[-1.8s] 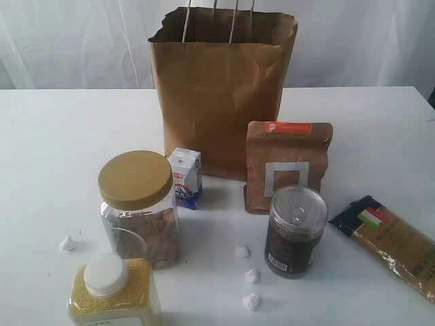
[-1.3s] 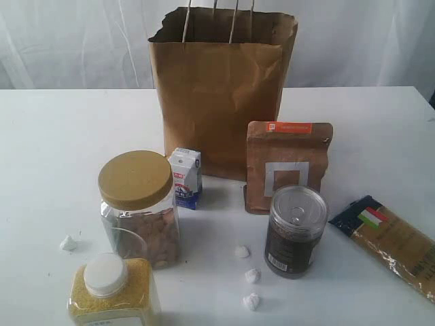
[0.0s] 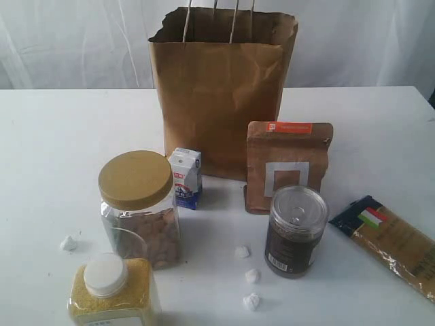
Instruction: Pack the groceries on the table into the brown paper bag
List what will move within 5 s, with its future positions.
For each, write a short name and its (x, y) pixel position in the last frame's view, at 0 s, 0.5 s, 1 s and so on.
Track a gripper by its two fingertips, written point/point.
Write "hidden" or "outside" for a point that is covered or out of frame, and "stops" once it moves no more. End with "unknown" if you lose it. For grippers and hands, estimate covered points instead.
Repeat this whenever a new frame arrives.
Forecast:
dark can with clear lid: (295, 232) (295, 232) (295, 232) (295, 232) (295, 232) (295, 232) (295, 232) (295, 232) (295, 232) (291, 234) (286, 236)
robot's right gripper: outside outside (411, 161)/(411, 161) (316, 177)/(317, 176) (283, 191)/(324, 168) (262, 190)/(305, 166) (255, 202)/(309, 170) (266, 207)/(318, 172) (265, 222)/(315, 187) (263, 239)/(312, 207) (268, 237)/(307, 212)

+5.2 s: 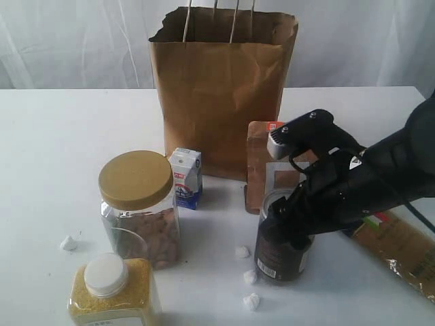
dark can with clear lid: (285, 235) (297, 194) (295, 100) (274, 10) (267, 12) (262, 17) (259, 25) (256, 34) hidden hidden hidden
robot's right gripper: (265, 234)/(304, 211) (283, 202)/(324, 170) (285, 59)/(344, 44) outside outside outside (237, 11)/(283, 4) (234, 26)/(278, 18) (230, 21)/(282, 12) (230, 20)/(282, 12) outside

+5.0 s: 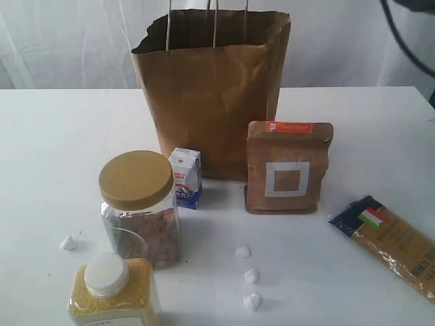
robot's left gripper: outside outside outside outside outside outside outside outside outside outside (63, 285)/(61, 295)

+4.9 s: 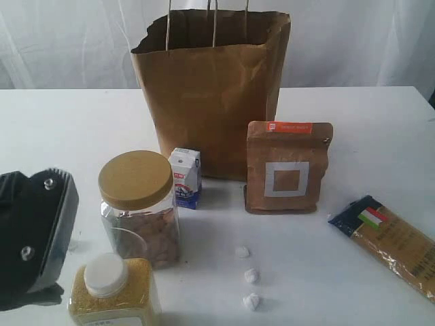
yellow grain bottle with white cap: (114, 299) (114, 299) (114, 299) (114, 214) (113, 129) (92, 38) (46, 8) (11, 5) (41, 3) (52, 6) (87, 11)
robot's left gripper: (55, 290)/(55, 295) (97, 234)/outside (109, 235)/(105, 321) (120, 250)/outside (118, 232)/(121, 295) outside outside outside outside outside outside

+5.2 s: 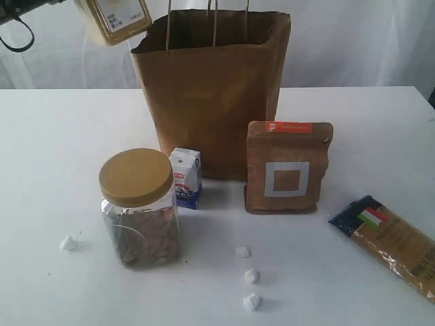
yellow grain bottle with white cap: (113, 12) (137, 5) (150, 14) (161, 19) (175, 21) (177, 26) (179, 45) hidden hidden hidden hidden

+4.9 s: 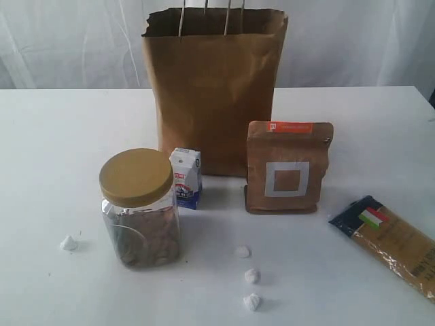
robot's right gripper: outside outside outside outside outside outside outside (378, 101)/(378, 101) (284, 141)/(284, 141) (302, 126)/(302, 126) outside

